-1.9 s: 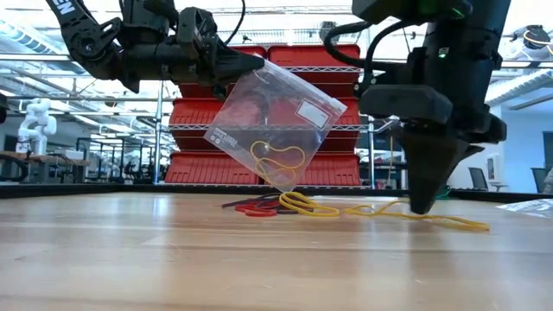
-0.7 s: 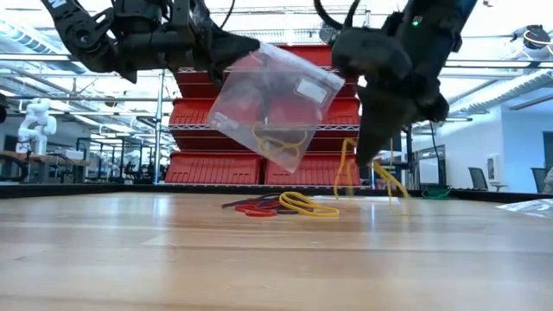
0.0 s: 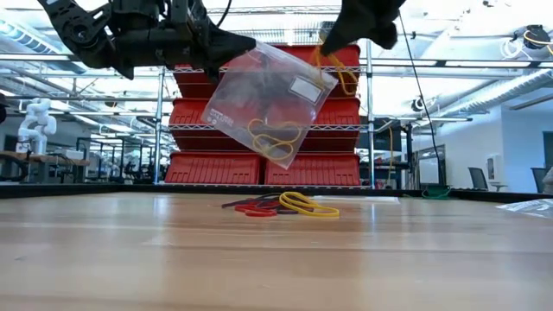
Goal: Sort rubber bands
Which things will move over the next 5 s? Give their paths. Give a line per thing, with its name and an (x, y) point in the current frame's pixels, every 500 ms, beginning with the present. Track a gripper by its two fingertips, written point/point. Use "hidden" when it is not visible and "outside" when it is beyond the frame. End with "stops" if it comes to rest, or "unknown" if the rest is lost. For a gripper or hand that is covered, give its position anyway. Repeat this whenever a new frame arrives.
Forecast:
clear plastic zip bag: (271, 103) (271, 104) (270, 106) (264, 111) (241, 107) (250, 112) (258, 116) (264, 117) (264, 118) (264, 118) (263, 112)
yellow rubber band: (275, 139) (275, 140) (271, 143) (270, 146) (232, 142) (249, 146) (263, 150) (266, 152) (265, 153) (265, 152) (274, 148)
yellow rubber band: (334, 71) (312, 69) (305, 67) (296, 72) (282, 86) (288, 91) (292, 99) (290, 111) (288, 112) (288, 112) (286, 122)
robot's left gripper: (256, 44)/(256, 44) (257, 43)/(257, 43) (257, 48)/(257, 48) (257, 52)/(257, 52) (257, 51)/(257, 51) (257, 52)/(257, 52) (256, 54)/(256, 54) (257, 56)/(257, 56) stops
robot's right gripper: (322, 53)/(322, 53) (297, 59)/(297, 59) (283, 59)/(283, 59) (273, 69)/(273, 70) (263, 78)/(266, 85) (263, 74)/(266, 80) (278, 60)/(280, 68) (328, 56)/(329, 61) (342, 104)/(342, 107) (319, 110)/(320, 113) (308, 90)/(308, 90)

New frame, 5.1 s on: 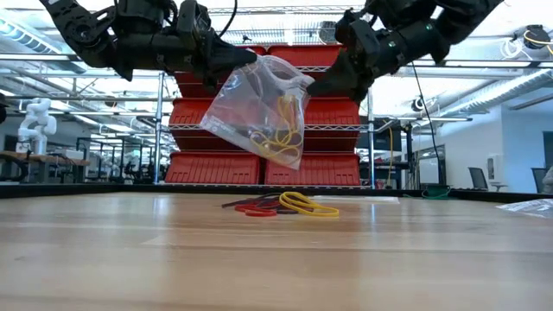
clear plastic zip bag: (263, 111) (270, 119) (277, 128) (278, 131) (276, 130) (270, 124) (264, 119) (264, 121) (264, 124) (264, 126) (269, 120)
yellow rubber band: (276, 147) (283, 153) (290, 159) (288, 161) (279, 161) (272, 155) (268, 151) (266, 153) (265, 157) (264, 161) (267, 155)
yellow rubber band: (286, 124) (293, 135) (300, 147) (295, 153) (282, 157) (273, 153) (269, 148) (268, 151) (267, 154) (265, 157) (270, 151)
yellow rubber band: (308, 205) (308, 205) (308, 205) (308, 205) (308, 205) (308, 205) (307, 205) (303, 180) (299, 119) (295, 58) (296, 56)
robot's left gripper: (257, 58)/(257, 58) (264, 70)/(264, 70) (272, 81)/(272, 81) (270, 84)/(270, 84) (269, 85)/(269, 85) (259, 63)/(259, 63) (258, 67)/(258, 67) (258, 68)/(258, 68) (258, 71)/(258, 71) (259, 72)/(259, 72) (260, 63)/(260, 63)
robot's right gripper: (307, 89)/(307, 90) (311, 78)/(311, 78) (323, 102)/(323, 103) (334, 106)/(334, 112) (349, 98)/(344, 106) (329, 176)/(322, 177) (314, 210)/(306, 206) (312, 206)/(311, 206) (313, 106)/(313, 106) (301, 33)/(301, 33) (301, 32)/(301, 32)

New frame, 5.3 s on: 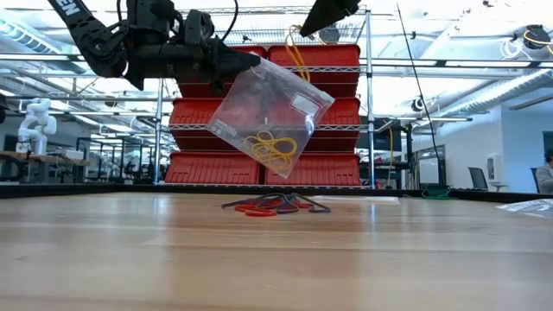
yellow rubber band: (270, 151) (271, 150) (272, 149) (272, 149) (271, 149) (272, 147) (273, 144) (274, 142) (274, 143) (272, 145) (278, 141)
yellow rubber band: (273, 147) (274, 146) (274, 145) (274, 145) (273, 146) (275, 144) (276, 141) (277, 139) (277, 139) (276, 142) (282, 138)
yellow rubber band: (297, 55) (299, 57) (301, 58) (291, 49) (295, 44) (293, 46) (293, 52) (294, 65) (290, 73) (286, 76) (292, 130)
robot's right gripper: (301, 34)/(301, 34) (301, 47)/(301, 47) (303, 46)/(303, 46) (302, 29)/(302, 29) (303, 20)/(303, 20) (302, 21)/(302, 21) (303, 28)/(303, 28) (310, 42)/(310, 42) (292, 75)/(292, 75) (287, 78)/(287, 80) (295, 77)/(298, 82)

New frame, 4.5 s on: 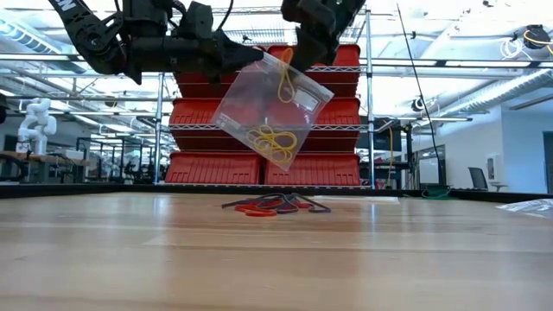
clear plastic zip bag: (274, 111) (276, 107) (270, 120) (250, 146) (232, 158) (213, 167) (208, 182) (204, 194) stops
yellow rubber band: (272, 145) (278, 141) (271, 151) (251, 177) (226, 184) (200, 187) (197, 191) stops
yellow rubber band: (276, 142) (282, 138) (274, 149) (253, 175) (228, 183) (203, 186) (200, 191) stops
yellow rubber band: (286, 76) (292, 130) (282, 140) (257, 169) (231, 180) (206, 185) (203, 190) stops
robot's left gripper: (264, 55)/(264, 55) (264, 55)/(264, 55) (263, 60)/(263, 60) (252, 103)/(252, 103) (247, 112)/(247, 112) (234, 139)/(234, 139) (232, 178)/(231, 177) (244, 167)/(243, 164) (231, 163)/(232, 163) (241, 181)/(243, 180) (236, 198)/(238, 198)
robot's right gripper: (287, 78)/(287, 80) (295, 77)/(298, 82) (307, 50)/(309, 57) (328, 104)/(328, 104) (319, 141)/(319, 141) (316, 147)/(316, 147) (320, 152)/(320, 152) (309, 139)/(310, 145) (298, 128)/(298, 129) stops

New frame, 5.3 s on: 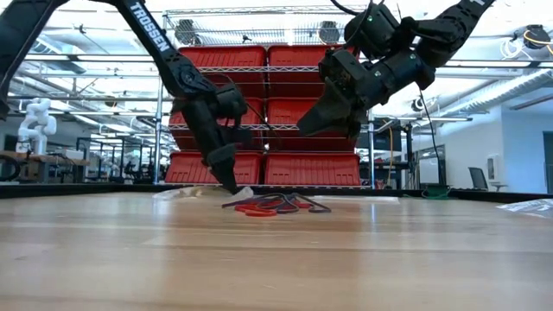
clear plastic zip bag: (205, 193) (227, 157) (239, 135) (246, 131) (253, 127) (256, 123) (259, 124) (262, 124) (263, 124) (269, 126) (276, 126)
yellow rubber band: (197, 193) (221, 152) (229, 150) (235, 148) (241, 145) (244, 142) (247, 143) (248, 146) (251, 147) (263, 154) (273, 156)
yellow rubber band: (199, 193) (222, 149) (228, 148) (234, 145) (240, 142) (243, 139) (246, 141) (248, 144) (250, 144) (261, 152) (270, 153)
yellow rubber band: (202, 193) (224, 150) (232, 149) (238, 146) (244, 143) (246, 139) (249, 141) (251, 144) (254, 144) (264, 151) (274, 152)
robot's left gripper: (235, 192)/(235, 192) (249, 129)/(249, 129) (258, 103)/(258, 103) (264, 98)/(264, 98) (269, 92)/(269, 92) (273, 86)/(273, 86) (273, 86)/(273, 86) (273, 86)/(273, 86) (274, 85)/(274, 85) (273, 86)/(274, 85) (282, 73)/(284, 68)
robot's right gripper: (298, 125)/(299, 132) (285, 103)/(291, 114) (279, 74)/(285, 85) (282, 83)/(289, 93) (284, 83)/(289, 90) (286, 86)/(287, 86) (285, 87)/(286, 89) (286, 78)/(289, 89) (287, 82)/(287, 82) (288, 80)/(288, 80) (290, 72)/(290, 72)

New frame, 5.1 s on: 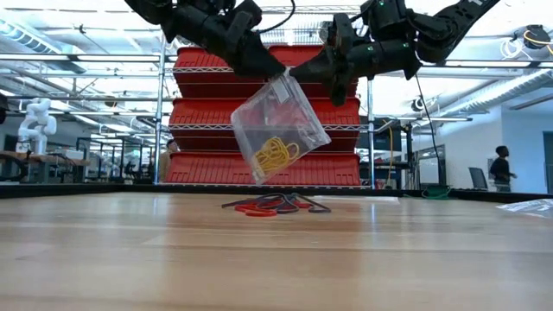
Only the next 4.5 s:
clear plastic zip bag: (277, 126) (276, 126) (261, 117) (264, 114) (270, 111) (272, 111) (272, 111) (272, 111) (269, 108) (266, 107)
yellow rubber band: (275, 155) (273, 155) (251, 145) (258, 143) (273, 142) (276, 142) (277, 142) (277, 142) (272, 139) (266, 137)
yellow rubber band: (272, 153) (270, 152) (248, 143) (256, 141) (271, 139) (274, 139) (275, 139) (276, 139) (270, 137) (266, 135)
yellow rubber band: (276, 152) (274, 151) (251, 143) (259, 140) (274, 138) (277, 138) (278, 138) (278, 138) (274, 136) (269, 133)
robot's left gripper: (282, 75)/(284, 69) (282, 74)/(282, 73) (285, 70)/(285, 70) (284, 67)/(284, 67) (280, 65)/(280, 65) (279, 65)/(279, 65) (281, 63)/(281, 63) (282, 62)/(282, 62) (279, 59)/(279, 59) (274, 58)/(274, 58)
robot's right gripper: (290, 72)/(290, 72) (290, 72)/(290, 72) (291, 76)/(291, 76) (293, 86)/(293, 86) (295, 96)/(295, 96) (307, 67)/(308, 72) (303, 90)/(305, 93) (297, 89)/(298, 91) (298, 97)/(298, 98) (302, 106)/(302, 106)

